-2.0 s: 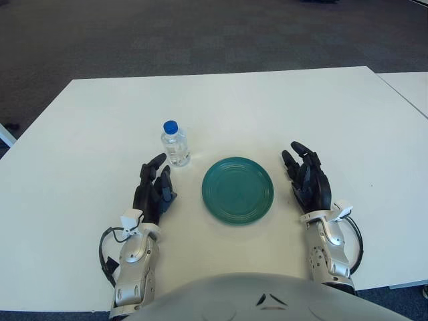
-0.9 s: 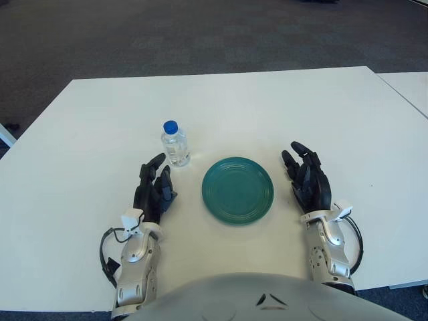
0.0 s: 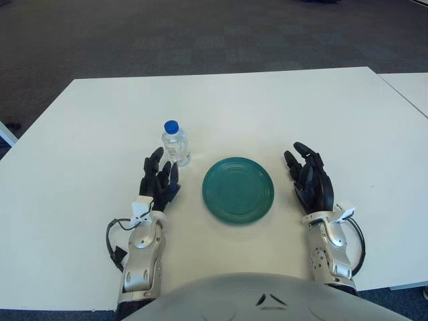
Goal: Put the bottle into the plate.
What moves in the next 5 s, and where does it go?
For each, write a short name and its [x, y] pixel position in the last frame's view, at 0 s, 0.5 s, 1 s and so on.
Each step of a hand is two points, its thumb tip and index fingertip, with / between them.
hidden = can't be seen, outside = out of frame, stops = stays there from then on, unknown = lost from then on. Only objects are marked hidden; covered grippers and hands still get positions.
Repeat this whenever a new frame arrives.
clear water bottle with blue cap: [177, 146] [179, 144] [182, 142] [185, 139] [186, 138] [186, 138] [187, 137] [189, 134] [193, 133] [200, 135] [207, 137]
left robot hand: [175, 163]/[162, 148] [187, 160]/[163, 143] [194, 158]/[166, 139] [201, 155]/[169, 135] [204, 152]/[170, 132] [204, 148]/[169, 130] [205, 145]/[168, 128] [206, 140]/[169, 124] [209, 137]/[175, 121] [214, 139]/[188, 122] [219, 141]/[200, 123]

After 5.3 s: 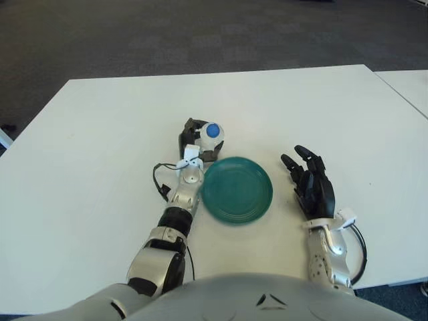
clear water bottle with blue cap: [211, 138] [216, 142] [221, 146] [227, 154] [235, 168] [233, 177] [233, 181] [231, 182] [232, 181] [233, 178] [234, 173]
round green plate: [237, 191] [237, 191] [237, 191] [237, 191] [237, 191] [237, 191] [237, 191] [237, 187] [236, 187] [235, 184] [234, 179]
left robot hand: [222, 142]/[207, 123] [228, 149]/[215, 126] [233, 155]/[223, 129] [239, 166]/[231, 136] [243, 183]/[240, 150] [247, 190]/[239, 159] [246, 193]/[233, 162] [244, 195]/[230, 165] [245, 194]/[230, 162] [245, 191]/[231, 160] [246, 186]/[230, 155]
right robot hand: [311, 173]/[296, 147] [308, 170]/[293, 144] [304, 167]/[290, 141] [301, 164]/[288, 139] [299, 162]/[286, 138] [298, 161]/[286, 138] [298, 161]/[286, 138] [300, 162]/[288, 139] [300, 165]/[287, 141] stops

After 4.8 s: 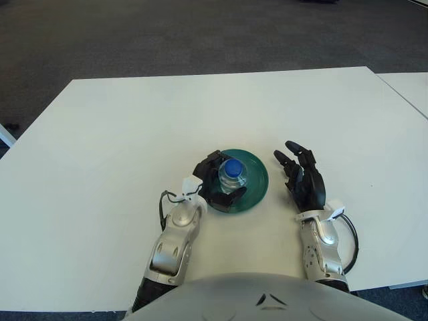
clear water bottle with blue cap: [233, 176] [235, 170] [234, 166] stops
round green plate: [234, 181] [233, 178] [230, 174] stops
left robot hand: [245, 189]/[231, 159] [246, 182]/[227, 150] [245, 183]/[225, 145] [242, 181]/[219, 139] [235, 174]/[204, 132] [228, 168]/[193, 127] [222, 165]/[198, 128] [201, 157]/[186, 123] [184, 152]/[176, 122] [179, 155]/[176, 135] [177, 153]/[178, 140]

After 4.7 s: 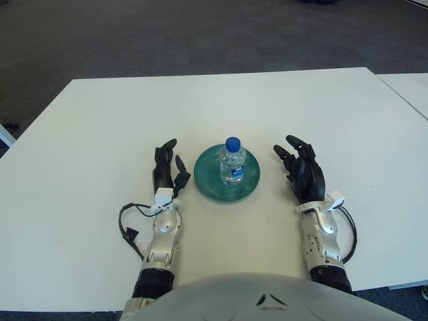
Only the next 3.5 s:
left robot hand: [177, 156]/[175, 140] [177, 152]/[181, 140] [180, 154]/[185, 143] [180, 154]/[186, 143] [179, 154]/[185, 143] [179, 153]/[185, 142] [183, 154]/[189, 143] [187, 156]/[194, 144]
right robot hand: [302, 160]/[287, 137] [304, 160]/[288, 136] [304, 160]/[288, 136] [304, 160]/[288, 136] [304, 160]/[288, 136] [307, 160]/[291, 137] [311, 161]/[294, 138] [312, 162]/[295, 138]

